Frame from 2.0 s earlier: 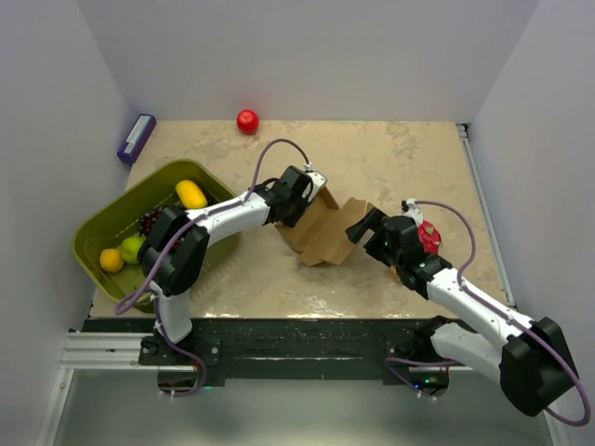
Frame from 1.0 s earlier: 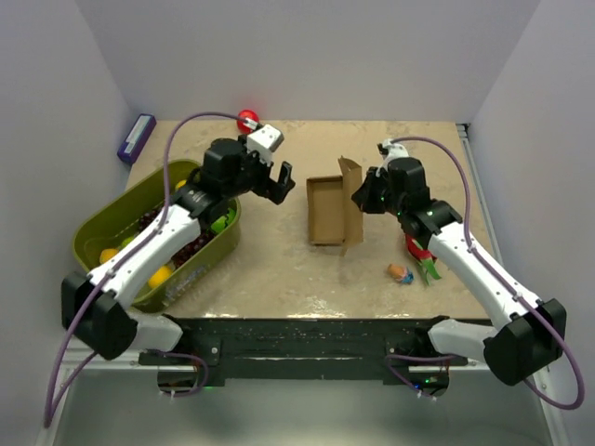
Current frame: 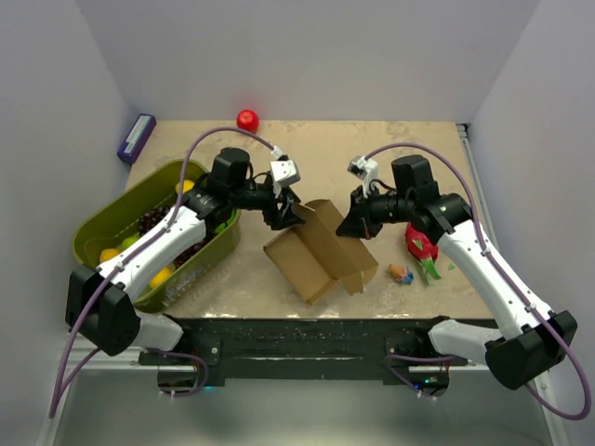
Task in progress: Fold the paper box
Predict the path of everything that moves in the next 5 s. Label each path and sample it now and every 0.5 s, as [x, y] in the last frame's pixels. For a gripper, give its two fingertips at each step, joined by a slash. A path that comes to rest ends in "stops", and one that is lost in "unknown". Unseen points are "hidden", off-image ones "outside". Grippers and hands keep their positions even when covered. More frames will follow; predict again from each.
brown cardboard box: [321, 251] [319, 239] [318, 226] [317, 218] [317, 214] [319, 212] [323, 213] [328, 225] [329, 231] [331, 232] [334, 235]
small orange and blue toy: [401, 273] [401, 273] [401, 273] [401, 273] hidden hidden [400, 272] hidden hidden hidden [325, 263]
robot's left gripper: [300, 202]/[306, 220] [305, 213]/[305, 213] [292, 203]/[292, 203] [287, 197]/[287, 197] [286, 196]/[286, 196] [286, 195]/[286, 195] [291, 196]/[291, 196] [303, 204]/[303, 204] [302, 206]/[302, 206] [303, 205]/[303, 205] [307, 209]/[307, 209]
robot's right gripper: [338, 231]/[338, 231] [334, 234]/[351, 220] [372, 221]/[402, 221] [382, 254]/[413, 266] [387, 272]/[415, 289] [387, 267]/[414, 284] [388, 263]/[409, 276] [377, 241]/[399, 251] [323, 245]/[347, 247] [311, 247]/[334, 252] [309, 248]/[339, 254]

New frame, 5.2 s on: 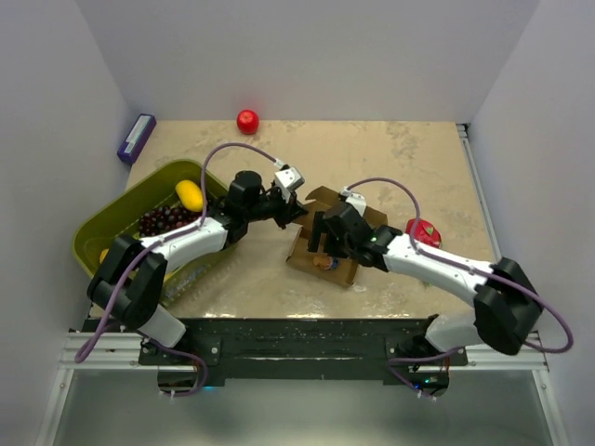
brown cardboard box: [335, 236] [331, 238] [327, 240] [323, 236] [328, 222] [335, 225] [336, 230] [337, 235] [337, 237] [339, 238] [343, 241]
small orange and blue toy: [325, 263] [322, 264] [319, 265] [316, 262] [330, 247] [341, 249] [342, 251] [343, 254] [344, 255] [344, 255] [349, 256]
robot's left gripper: [308, 211]/[308, 211] [306, 212]/[306, 212] [305, 212]/[305, 212] [303, 209]/[303, 209] [304, 194]/[304, 194] [314, 201]/[314, 201] [319, 212]/[319, 212] [303, 224]/[322, 233] [297, 220]/[311, 228] [306, 225]/[306, 225] [315, 230]/[315, 230]
robot's right gripper: [310, 243]/[340, 247] [345, 230]/[377, 237] [355, 242]/[386, 249] [361, 240]/[363, 241] [367, 208]/[368, 208] [376, 215]/[376, 215] [382, 224]/[382, 224] [376, 223]/[377, 224] [372, 223]/[373, 223] [372, 223]/[373, 223] [379, 228]/[380, 229]

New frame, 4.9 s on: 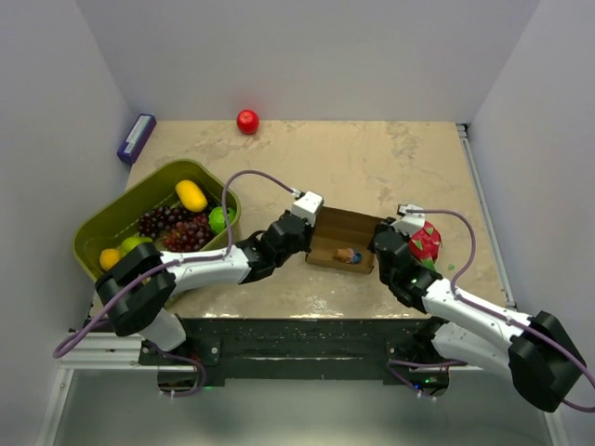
brown cardboard box: [342, 240] [346, 246] [345, 248] [348, 249] [350, 249] [354, 249] [354, 251] [353, 251] [351, 253] stops
small orange and blue toy: [348, 256] [353, 257] [353, 259] [354, 259] [357, 259] [359, 259] [361, 258] [359, 258] [355, 259] stops
robot's left gripper: [313, 227]/[313, 227] [314, 236]/[314, 236] [315, 238]/[315, 238] [319, 240]/[319, 240] [322, 241]/[322, 241] [326, 241]/[326, 241] [324, 249]/[324, 249] [318, 242]/[318, 242] [316, 239]/[316, 239] [304, 238]/[315, 244] [274, 241]/[299, 252]
robot's right gripper: [377, 226]/[378, 227] [373, 235]/[382, 238] [366, 238]/[386, 245] [372, 245]/[378, 247] [373, 247]/[377, 249] [373, 248]/[376, 249] [368, 247]/[382, 253] [356, 248]/[381, 257] [356, 241]/[377, 248] [353, 217]/[373, 227] [344, 226]/[364, 235]

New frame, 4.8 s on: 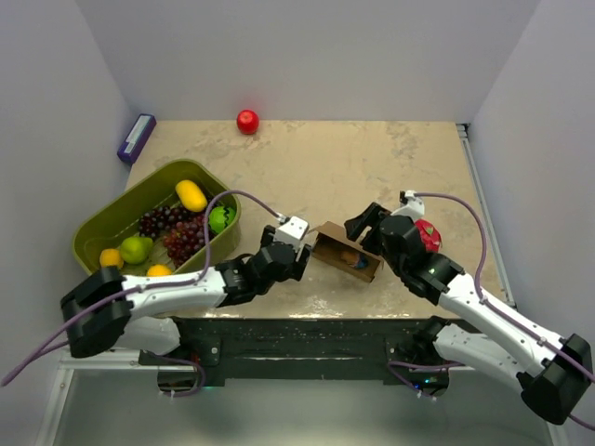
robot's left gripper: [281, 244]/[304, 255] [293, 209]/[317, 218] [307, 228]/[326, 238] [305, 230]/[324, 241] [307, 235]/[324, 245] [300, 231]/[323, 243] [293, 221]/[319, 232] [287, 226]/[313, 237] [288, 225]/[313, 234] [294, 222]/[318, 230] [305, 232]/[326, 237]
robot's right gripper: [347, 222]/[367, 232] [344, 234]/[363, 243] [345, 237]/[363, 246] [346, 247]/[365, 257] [347, 253]/[366, 262] [359, 233]/[385, 246] [363, 258]/[387, 272] [366, 262]/[373, 269] [369, 267]/[369, 267] stops

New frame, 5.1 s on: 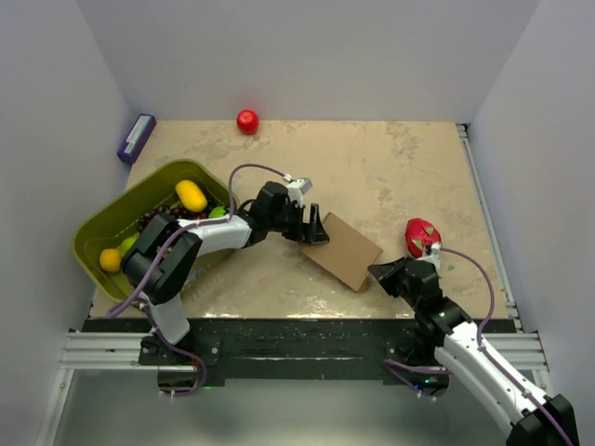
brown cardboard box: [341, 252] [345, 249] [346, 256] [336, 255] [329, 251] [324, 250] [318, 250] [321, 256] stops
robot's left gripper: [309, 234]/[328, 238] [320, 234]/[328, 235] [321, 240]/[329, 240] [312, 241]/[321, 241] [302, 242]/[311, 240] [294, 240]/[303, 238] [291, 240]/[301, 239] [286, 230]/[303, 230] [257, 188]/[281, 192] [264, 210]/[282, 222] [276, 231]/[295, 241]
robot's right gripper: [370, 269]/[370, 269] [370, 268]/[370, 269] [362, 249]/[383, 258] [335, 246]/[362, 242] [294, 272]/[325, 257] [308, 266]/[337, 256] [312, 261]/[327, 258] [318, 265]/[333, 258] [309, 275]/[321, 265] [312, 271]/[324, 260] [312, 268]/[322, 258]

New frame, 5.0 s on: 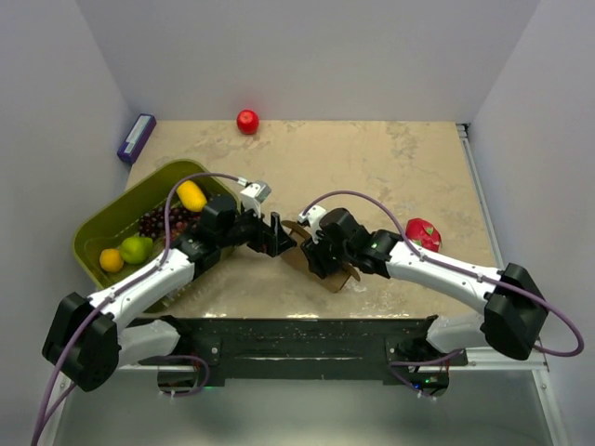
robot's left gripper: [275, 232]/[295, 242] [276, 232]/[295, 237] [287, 231]/[296, 234] [289, 232]/[294, 233] [288, 240]/[294, 241] [277, 232]/[295, 236] [276, 237]/[295, 243] [277, 239]/[295, 245] stops
robot's right gripper: [311, 268]/[322, 258] [308, 266]/[318, 256] [308, 263]/[319, 254] [311, 256]/[338, 245] [343, 273]/[369, 279] [350, 265]/[375, 272] [352, 241]/[383, 249] [349, 222]/[375, 226] [341, 231]/[360, 233] [337, 229]/[351, 230] [344, 236]/[362, 239]

